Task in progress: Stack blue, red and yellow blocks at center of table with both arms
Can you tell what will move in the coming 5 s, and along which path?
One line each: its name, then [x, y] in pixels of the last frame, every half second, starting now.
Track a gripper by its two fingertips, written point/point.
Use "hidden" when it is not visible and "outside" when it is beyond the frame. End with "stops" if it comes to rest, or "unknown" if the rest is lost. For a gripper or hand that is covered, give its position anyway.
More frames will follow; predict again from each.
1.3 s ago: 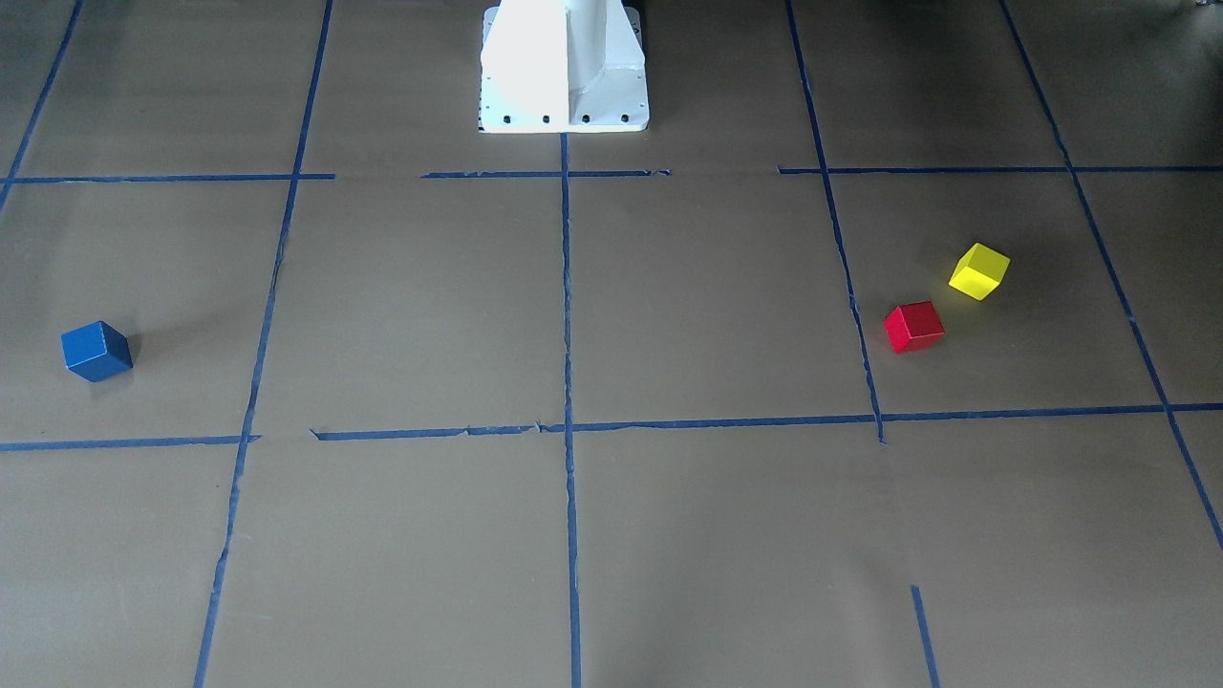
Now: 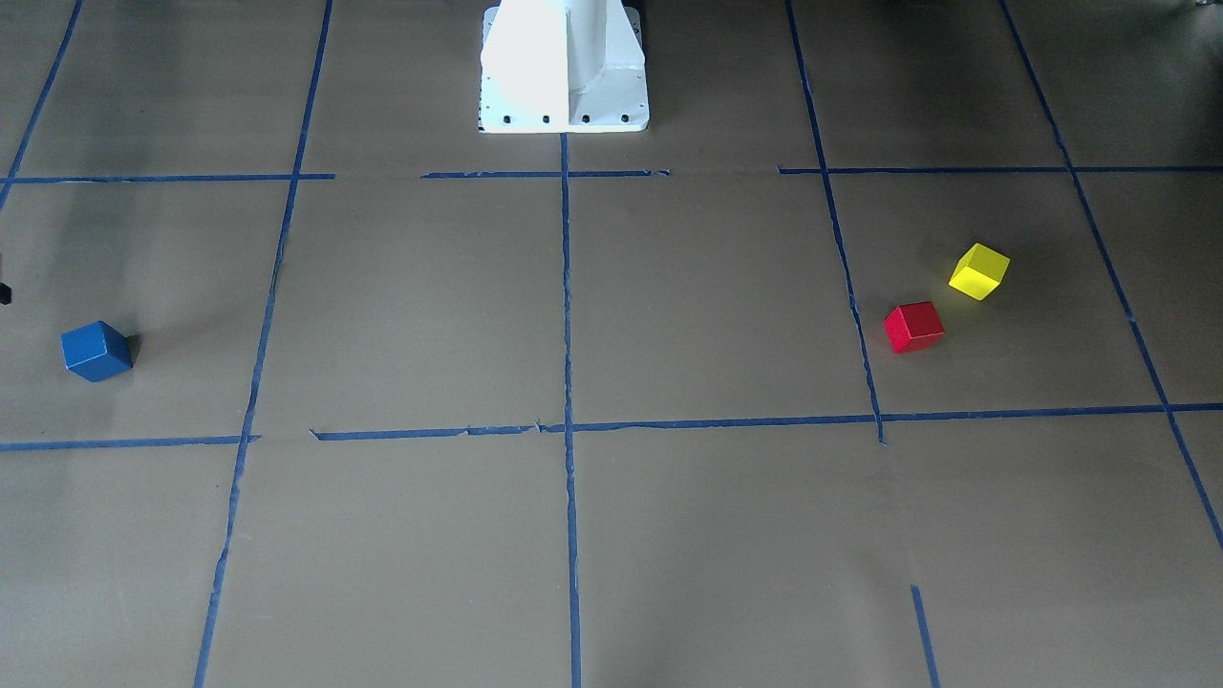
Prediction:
blue block: [97, 352] [97, 352] [97, 352] [97, 352] [98, 352] [118, 358] [278, 357] [490, 353] [528, 343] [554, 333] [569, 327]
robot's right gripper: [14, 302]/outside [96, 317]/[20, 339] [114, 334]/[40, 355] [131, 356]/[60, 379] [123, 365]/[80, 378] [163, 373]/[121, 385] [321, 392]/[278, 401] [513, 376]/[472, 378] [611, 345]/[572, 343] [598, 348]/[559, 345] [590, 354]/[545, 352]

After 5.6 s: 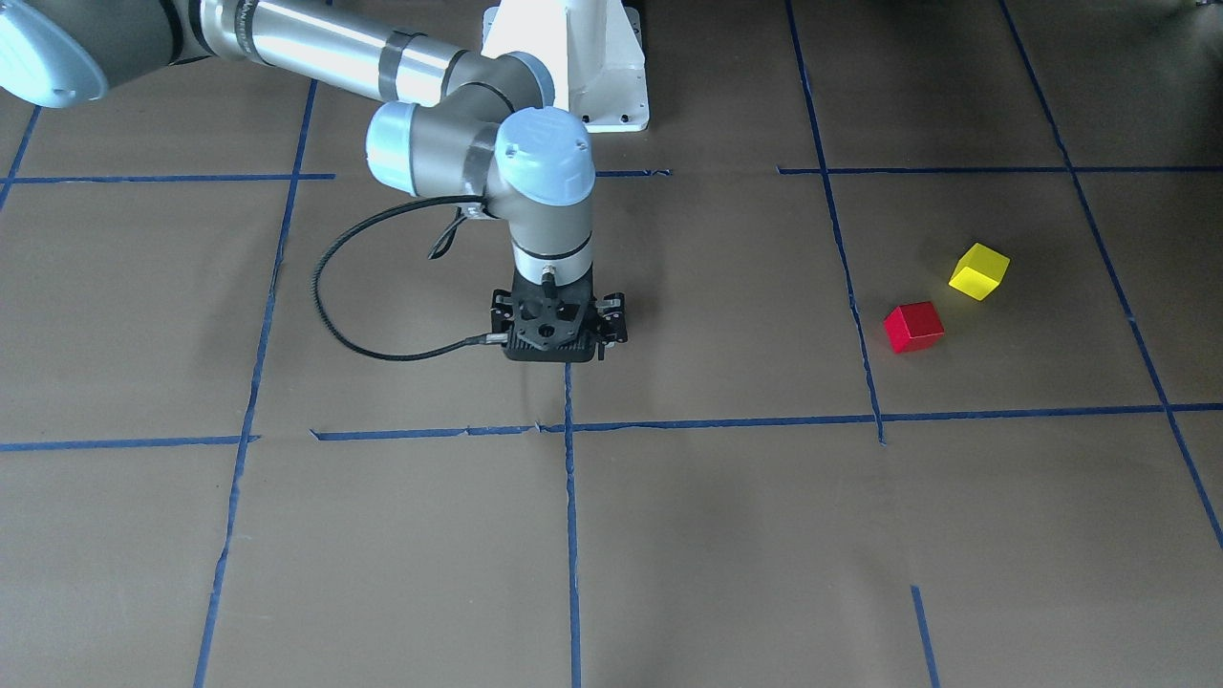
red block: [913, 327] [913, 327] [913, 327] [913, 327] [913, 327] [913, 327] [913, 327] [913, 327] [904, 327] [871, 327] [734, 324]
robot's left gripper: outside outside/[1217, 169] outside/[1216, 194] outside/[1217, 219] [1189, 261]/[1116, 244] [1032, 289]/[968, 290] [964, 300]/[903, 306] [944, 314]/[885, 321] [918, 324]/[879, 328] [881, 324]/[844, 325] [758, 319]/[718, 319]
robot's right gripper: [592, 366]/[519, 363] [428, 436]/[345, 436] [132, 453]/[36, 470] outside outside outside outside outside outside stops

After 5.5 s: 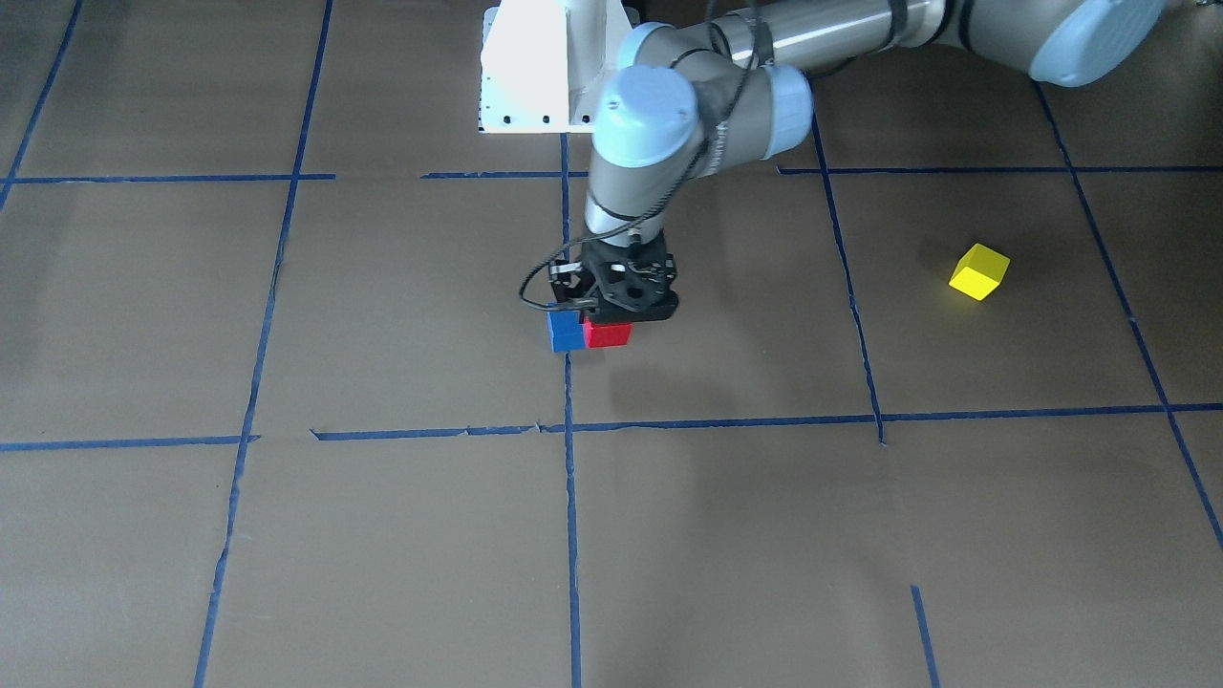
red block: [606, 321] [587, 314] [568, 308] stops
robot's left gripper: [630, 317]/[589, 319] [582, 307]/[542, 310] [582, 305]/[542, 308] [588, 304]/[542, 307] [603, 290]/[533, 295] [722, 281]/[650, 275] [921, 279]/[853, 259] [1006, 264]/[946, 239] [1020, 272]/[962, 248] [1021, 283]/[963, 261] [1018, 288]/[959, 266]

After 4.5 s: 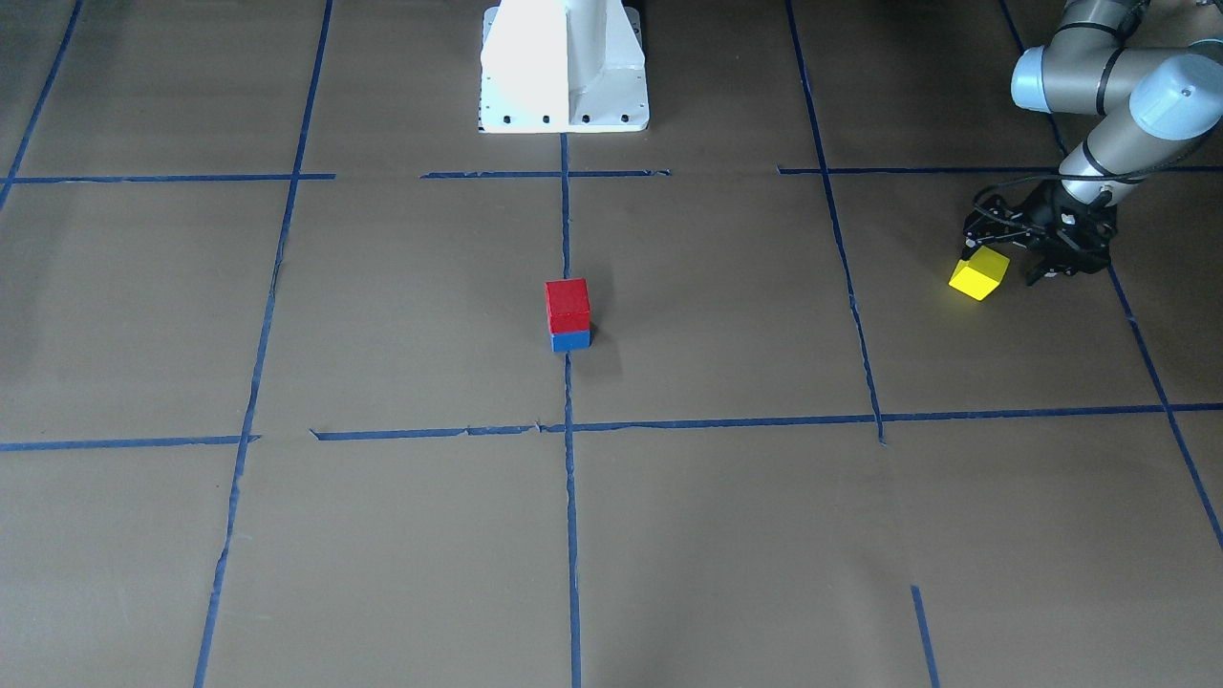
yellow block: [978, 271] [981, 273] [983, 275] [868, 272] [753, 268] [656, 269] [591, 278] [568, 288] stops
robot's left gripper: [1021, 283]/[963, 261] [1018, 288]/[960, 266] [994, 290]/[959, 278] [972, 289]/[936, 278] [842, 277]/[800, 272] [655, 278]/[612, 279] [602, 288]/[558, 293] [588, 297]/[545, 303] stops

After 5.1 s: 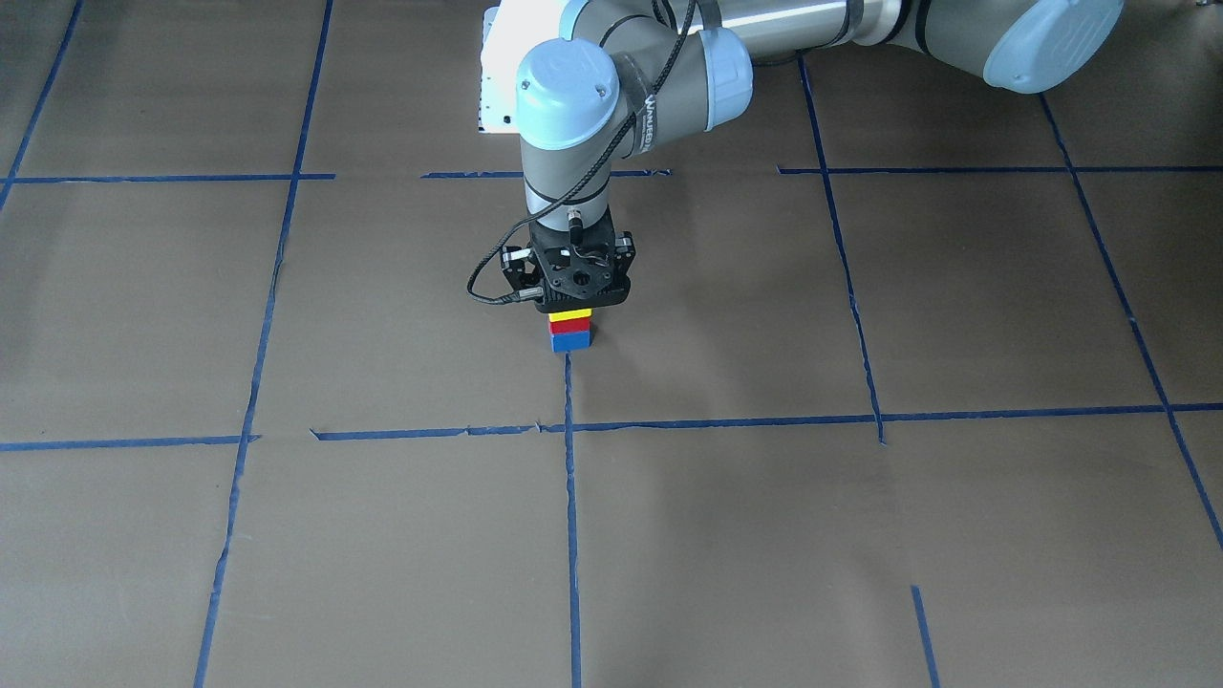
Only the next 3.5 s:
robot's left gripper: [591, 298]/[544, 304] [601, 286]/[527, 294] [678, 265]/[600, 264] [945, 299]/[863, 282] outside/[1151, 258] outside/[1221, 213] outside/[1221, 198] outside/[1221, 194]

